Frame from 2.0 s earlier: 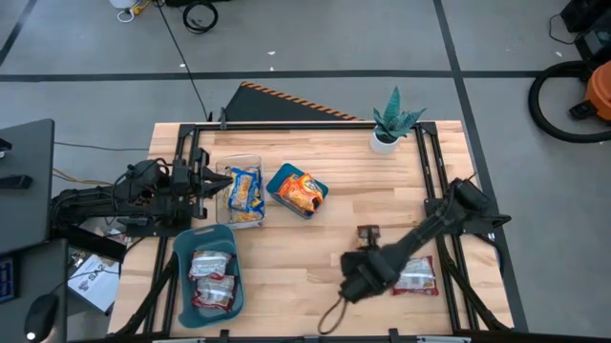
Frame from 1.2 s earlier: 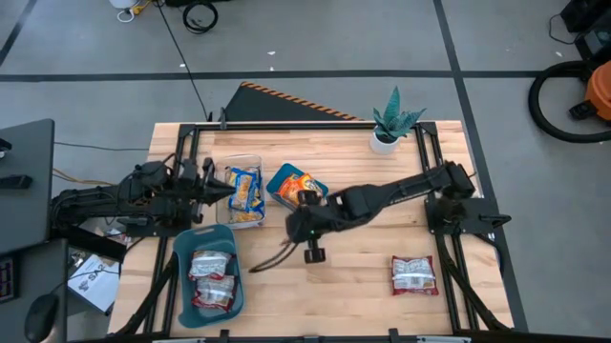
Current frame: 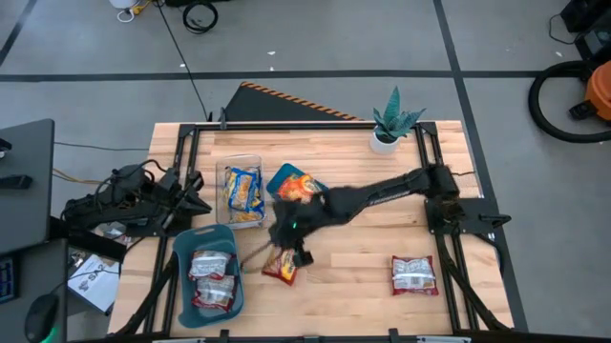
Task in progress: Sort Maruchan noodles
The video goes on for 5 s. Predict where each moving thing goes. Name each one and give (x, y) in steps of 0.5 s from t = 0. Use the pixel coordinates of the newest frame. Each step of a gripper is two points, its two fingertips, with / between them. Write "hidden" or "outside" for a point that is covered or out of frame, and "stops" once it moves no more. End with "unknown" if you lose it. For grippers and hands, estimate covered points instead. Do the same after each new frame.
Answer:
red Maruchan noodle packet: (283, 262) (282, 257) (281, 253) (274, 251) (253, 255) (240, 256) (227, 257) (228, 256) (233, 255) stops
robot's left gripper: (211, 209)/(210, 212) (211, 204)/(210, 207) (214, 194)/(213, 197) (214, 194)/(213, 197) (214, 195)/(214, 197) (198, 212)/(197, 215) stops
robot's right gripper: (275, 248)/(274, 245) (297, 276)/(289, 265) (290, 273)/(285, 266) (279, 261)/(279, 260) (259, 247)/(259, 247) (233, 255)/(233, 255) (222, 260)/(222, 259) (226, 250)/(226, 250) (228, 252)/(228, 252) (229, 254)/(228, 254) (231, 248)/(231, 248)

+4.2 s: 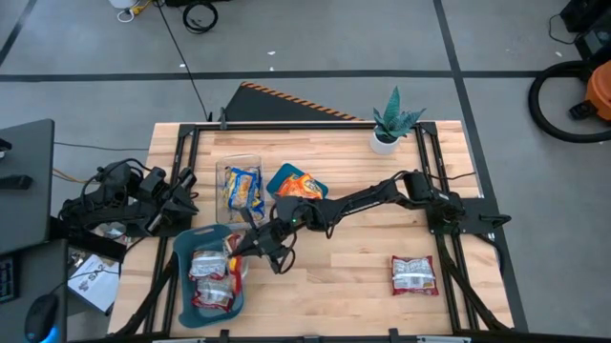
red Maruchan noodle packet: (235, 255) (232, 253) (232, 251) (226, 263) stops
red Maruchan noodle packet: (414, 275) (414, 275) (414, 275) (414, 275) (414, 275) (414, 275) (414, 275) (415, 275) (389, 269) (341, 260) (290, 253)
robot's left gripper: (198, 211)/(196, 213) (198, 211)/(196, 213) (199, 211)/(197, 213) (199, 211)/(197, 214) (199, 211)/(198, 214) (197, 210)/(195, 212) (200, 197)/(199, 200) (202, 193)/(201, 196) stops
robot's right gripper: (230, 257)/(229, 257) (229, 253)/(229, 252) (233, 248)/(233, 247) (239, 260)/(235, 253) (298, 262)/(296, 254) (378, 262)/(381, 254) (391, 267)/(395, 258) (395, 271)/(399, 263) (380, 266)/(381, 265) (324, 252)/(324, 251) (282, 250)/(282, 249)

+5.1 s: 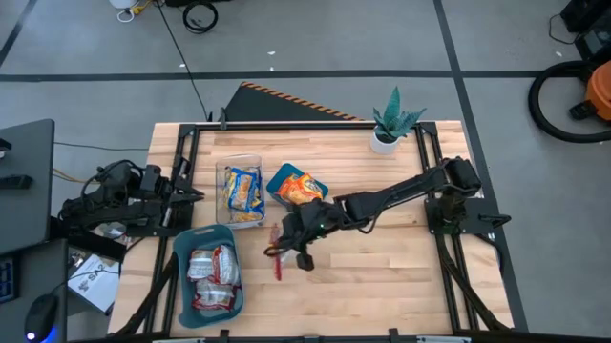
red Maruchan noodle packet: (280, 252) (261, 254) (242, 257) (223, 260) stops
robot's left gripper: (204, 195)/(203, 197) (205, 195)/(204, 198) (205, 195)/(204, 198) (205, 195)/(204, 198) (205, 195)/(204, 198) (205, 195)/(204, 198) (219, 194)/(219, 197) (229, 195)/(228, 197) (231, 197)/(231, 200) (233, 203)/(232, 205) (233, 203)/(232, 205)
robot's right gripper: (275, 249)/(275, 249) (235, 253)/(235, 252) (219, 249)/(218, 248) (230, 261)/(226, 252) (231, 257)/(224, 242) (269, 224)/(268, 212) (307, 211)/(308, 203) (354, 199)/(355, 191) (375, 189)/(376, 183) stops

